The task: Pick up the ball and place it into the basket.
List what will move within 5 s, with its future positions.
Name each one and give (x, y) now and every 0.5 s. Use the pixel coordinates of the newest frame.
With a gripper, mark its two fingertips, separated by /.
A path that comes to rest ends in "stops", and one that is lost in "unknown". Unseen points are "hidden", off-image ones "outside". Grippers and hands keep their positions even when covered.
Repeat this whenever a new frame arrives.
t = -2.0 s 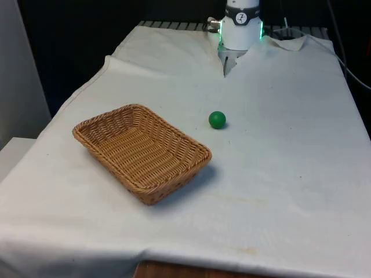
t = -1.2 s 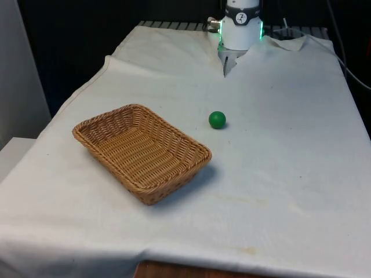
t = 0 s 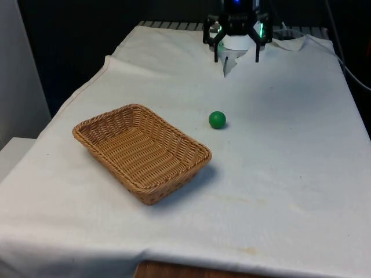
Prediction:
green ball: (217, 120) (217, 120) (217, 120) (217, 120) (217, 120) (217, 120) (220, 111) (223, 96) (219, 87) (215, 79) (208, 79)
black two-finger gripper: (216, 61)/(257, 61) (213, 82)/(252, 83) (203, 101)/(241, 102) (197, 114)/(234, 115) (200, 117)/(234, 118) (207, 121)/(227, 121) (210, 113)/(231, 112) (212, 98)/(234, 97) (208, 90)/(230, 88) (204, 82)/(227, 79) (196, 82)/(219, 80)

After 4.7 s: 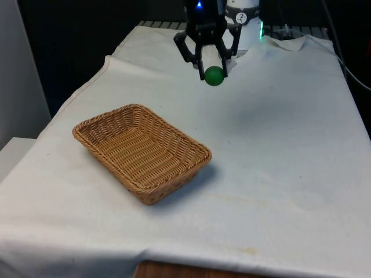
green ball: (214, 76) (203, 82) (193, 87) (183, 96) (171, 104) (163, 106) (155, 118) (146, 133) (148, 140) (156, 142) (156, 142)
black two-finger gripper: (202, 79)/(225, 76) (192, 84)/(215, 82) (181, 89)/(204, 89) (171, 96)/(194, 97) (160, 104)/(181, 107) (152, 105)/(174, 109) (144, 117)/(166, 121) (136, 131)/(157, 135) (130, 134)/(157, 141) (125, 129)/(161, 137) (124, 117)/(161, 124)

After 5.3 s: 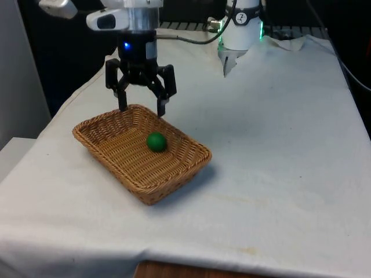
black two-finger gripper: (123, 109)/(161, 115) (131, 93)/(172, 97) (139, 81)/(182, 83) (149, 73)/(193, 73) (163, 71)/(208, 69) (179, 60)/(225, 56) (193, 48)/(239, 42) (206, 41)/(250, 33) (209, 33)/(253, 24) (214, 35)/(258, 30) (215, 47)/(257, 44)

